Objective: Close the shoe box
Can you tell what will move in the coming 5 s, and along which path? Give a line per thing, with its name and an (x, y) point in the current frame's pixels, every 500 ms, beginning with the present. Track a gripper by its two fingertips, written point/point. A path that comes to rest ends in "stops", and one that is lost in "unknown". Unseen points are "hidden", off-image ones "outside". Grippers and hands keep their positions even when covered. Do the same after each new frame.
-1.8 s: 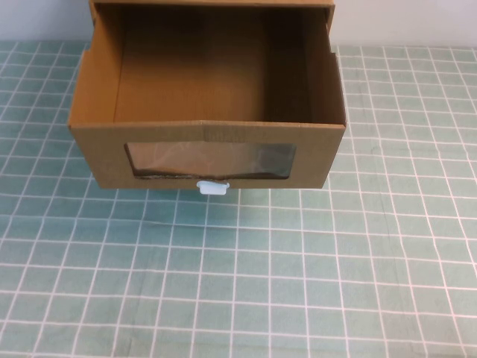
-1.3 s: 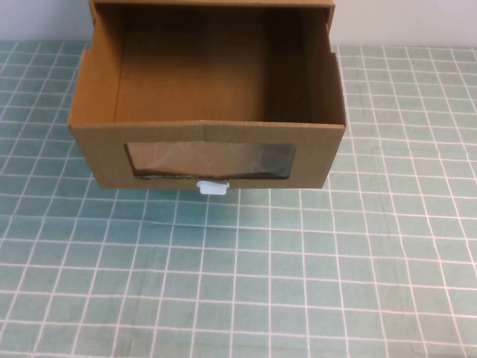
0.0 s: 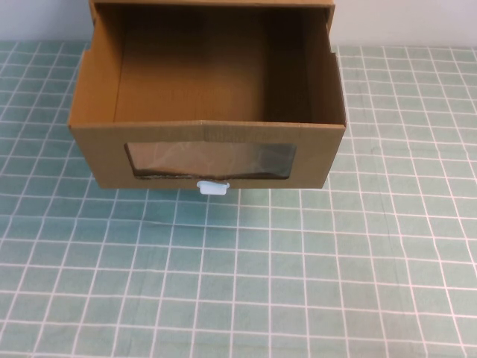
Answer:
right gripper: outside outside outside outside outside outside (376, 100)/(375, 89) (214, 210)/(217, 200) (194, 257)/(194, 248) (217, 191)/(224, 184) (212, 165)/(219, 159)

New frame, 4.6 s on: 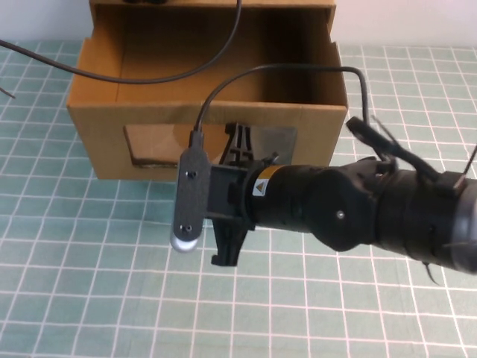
brown cardboard shoe box: (208, 90) (209, 85) (210, 81) stops
right gripper: (222, 177)/(230, 172) (210, 162)/(216, 156) (209, 150)/(215, 145) (258, 157)/(264, 152) (209, 127)/(218, 122) (218, 144)/(225, 139) (209, 128)/(217, 125) (217, 109)/(225, 106) (221, 100)/(228, 98) (207, 109)/(215, 107) (227, 92)/(236, 89)

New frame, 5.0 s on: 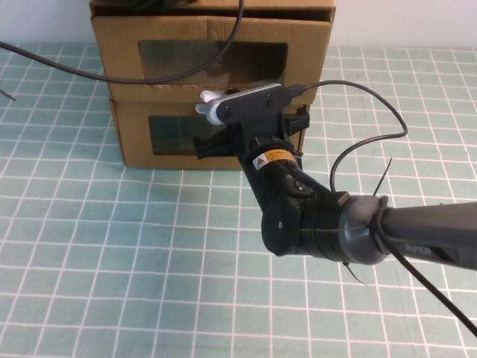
brown cardboard shoe box: (212, 81) (200, 81) stops
left gripper: (139, 7)/(162, 7) (142, 7)/(165, 7) (148, 8)/(171, 8) (148, 8)/(172, 8) (149, 7)/(173, 7) outside outside outside outside outside outside
right gripper: (227, 92)/(236, 89) (212, 98)/(219, 95) (214, 97)/(221, 95) (213, 94)/(220, 92) (216, 96)/(223, 93) (239, 116)/(244, 109) (291, 117)/(294, 108) outside outside outside outside

